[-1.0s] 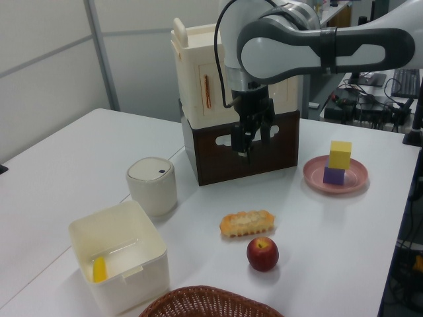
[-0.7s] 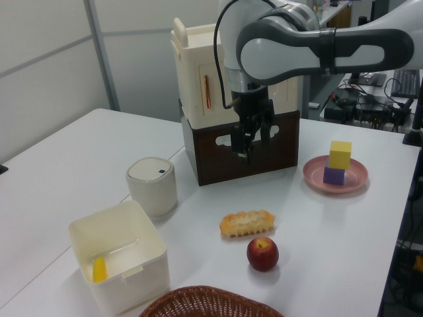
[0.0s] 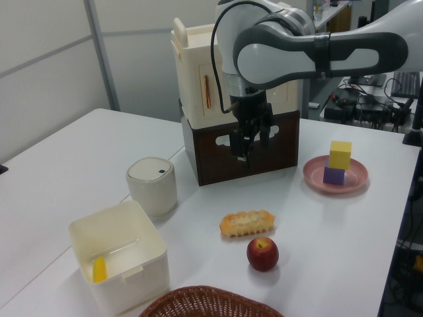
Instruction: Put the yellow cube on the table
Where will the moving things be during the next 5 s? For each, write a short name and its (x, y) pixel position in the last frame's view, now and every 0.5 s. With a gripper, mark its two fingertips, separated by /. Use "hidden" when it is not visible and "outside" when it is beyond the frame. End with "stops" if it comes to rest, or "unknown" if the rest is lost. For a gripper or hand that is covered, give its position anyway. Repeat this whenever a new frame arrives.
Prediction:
yellow cube: (340, 155) (340, 155) (340, 155) (340, 155) (340, 155) (340, 155) (340, 155) (340, 155) (340, 155) (341, 154) (325, 153)
gripper: (265, 147)/(247, 167) (266, 150)/(248, 170) (265, 160)/(254, 181) (257, 180)/(252, 202) (257, 188)/(253, 210) (284, 163)/(276, 182) (327, 137)/(325, 153) (339, 129)/(336, 146) (343, 139)/(341, 155) (345, 151)/(344, 163) (335, 145)/(334, 155)

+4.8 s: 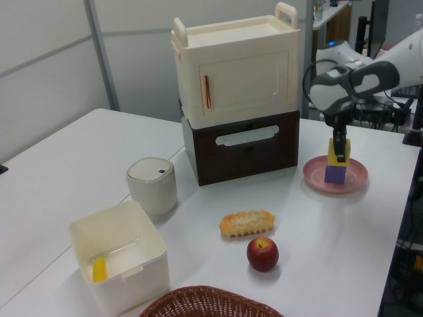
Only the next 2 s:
yellow cube: (339, 152) (299, 156) (283, 206) (284, 209) (284, 209)
gripper: (343, 151)/(342, 161) (306, 152)/(302, 163) (286, 160)/(277, 177) (248, 172)/(233, 192) (252, 161)/(234, 183)

